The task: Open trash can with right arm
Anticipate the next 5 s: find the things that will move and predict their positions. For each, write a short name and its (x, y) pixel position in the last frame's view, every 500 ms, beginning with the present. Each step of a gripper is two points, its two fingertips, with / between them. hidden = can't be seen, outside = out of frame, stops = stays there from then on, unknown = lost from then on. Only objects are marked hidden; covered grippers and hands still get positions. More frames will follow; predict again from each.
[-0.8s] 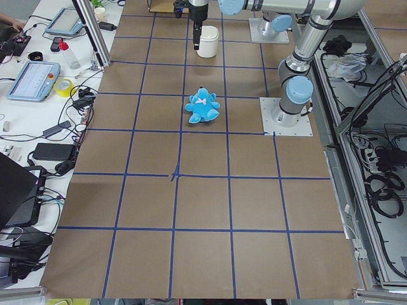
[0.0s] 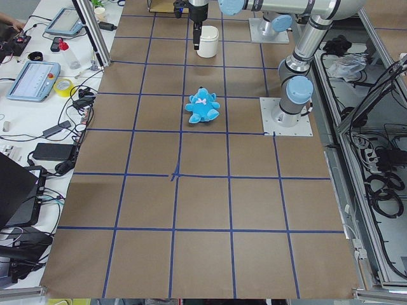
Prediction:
right black gripper: outside outside outside outside (205, 15)/(205, 13) (205, 19)/(205, 18) (206, 24)/(206, 23) (206, 29)/(206, 28) outside outside outside

